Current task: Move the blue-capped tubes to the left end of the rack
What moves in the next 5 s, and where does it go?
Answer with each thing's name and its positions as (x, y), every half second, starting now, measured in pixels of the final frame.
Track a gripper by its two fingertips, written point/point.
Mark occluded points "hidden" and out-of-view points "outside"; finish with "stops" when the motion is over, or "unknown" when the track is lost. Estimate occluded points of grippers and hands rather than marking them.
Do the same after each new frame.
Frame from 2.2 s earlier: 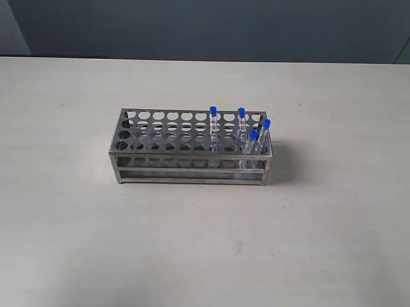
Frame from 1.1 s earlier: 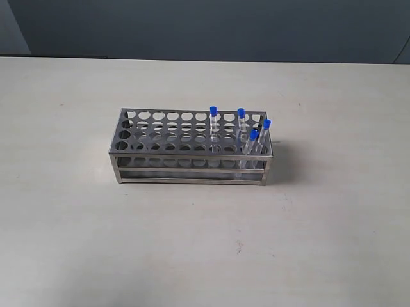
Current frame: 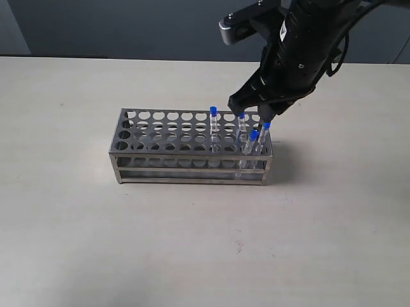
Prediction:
blue-capped clear tube: (246, 154) (246, 154) (245, 155) (245, 142) (225, 116) (171, 98) (145, 89) (137, 86) (129, 84) (124, 81) (125, 85)
robot's right gripper: (258, 118)/(272, 110) (237, 128)/(257, 118) (236, 140)/(254, 131) (239, 144)/(246, 140) (235, 106)/(244, 102) (160, 85)/(167, 80) (132, 76)/(138, 71) (128, 88)/(134, 84) (128, 89)/(135, 84) (119, 74)/(126, 70) (118, 75)/(127, 71)

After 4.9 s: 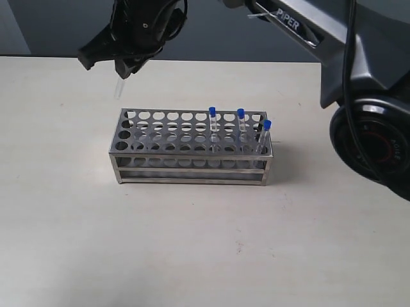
blue-capped clear tube: (122, 79) (132, 104) (132, 116) (129, 121) (128, 123) stops
blue-capped clear tube: (214, 130) (214, 130) (214, 130) (214, 130) (214, 130) (214, 130) (214, 130) (214, 130) (214, 130) (213, 128) (207, 113)
robot's right gripper: (118, 74)/(126, 71) (129, 96)/(137, 92) (130, 112)/(138, 107) (124, 107)/(131, 103) (117, 106)/(124, 102) (118, 113)/(125, 109) (116, 125)/(141, 111) (138, 90)/(160, 75) (187, 101)/(208, 88) (199, 117)/(219, 103) (207, 127)/(215, 121)

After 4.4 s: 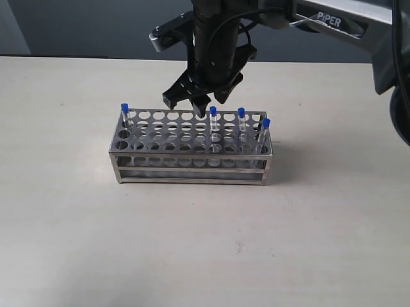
blue-capped clear tube: (214, 130) (208, 116) (203, 102) (186, 93) (124, 105) (125, 126) (126, 137) (128, 140) stops
robot's right gripper: (197, 116)/(218, 102) (203, 128)/(220, 115) (204, 110)/(210, 105) (174, 85)/(181, 80) (113, 95)/(121, 90) (116, 116)/(123, 111) (114, 126)/(121, 121) (105, 129)/(123, 117) (105, 94)/(125, 82) (184, 71)/(204, 62) (218, 107)/(238, 97)

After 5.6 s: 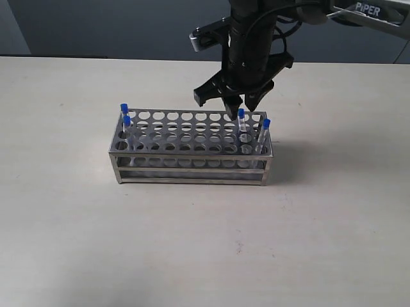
blue-capped clear tube: (243, 131) (242, 128) (236, 104) (184, 72) (138, 81) (132, 90) (135, 103) (131, 107) (127, 108) (127, 116) (127, 121)
robot's right gripper: (227, 119)/(246, 110) (230, 119)/(238, 116) (229, 84)/(238, 81) (176, 55)/(184, 52) (132, 64)/(140, 61) (127, 77)/(134, 74) (128, 93)/(134, 89) (122, 97)/(129, 94) (112, 96)/(118, 92) (115, 102)/(121, 98) (107, 112)/(122, 103)

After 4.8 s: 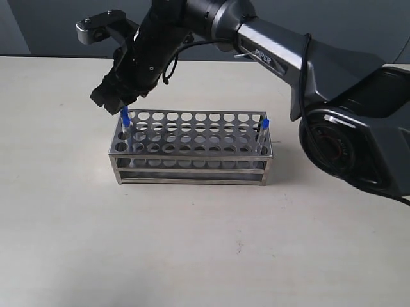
blue-capped clear tube: (260, 143) (260, 143) (260, 143) (260, 143) (260, 143) (260, 144) (259, 145) (259, 145) (260, 136) (238, 112) (191, 101)
robot's right gripper: (106, 111)/(121, 102) (116, 76)/(133, 67) (189, 68)/(206, 60) (247, 118)/(265, 107) (257, 125)/(262, 122) (250, 129)/(265, 122) (249, 128)/(264, 122) (250, 136)/(265, 130) (252, 134)/(259, 131) (246, 96)/(254, 93) (151, 88)/(158, 84)

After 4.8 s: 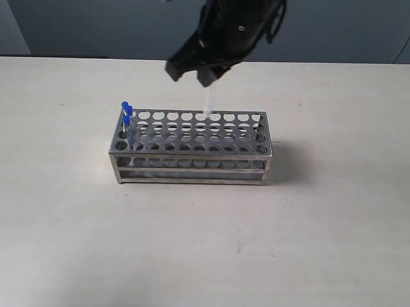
blue-capped clear tube: (208, 93) (166, 112) (123, 131) (124, 139) (124, 146) (125, 153) stops
robot's right gripper: (199, 82)/(207, 77) (116, 108)/(124, 103) (111, 122)/(118, 117) (110, 146)/(117, 141) (99, 157)/(119, 144) (111, 73)/(133, 60) outside outside outside outside outside

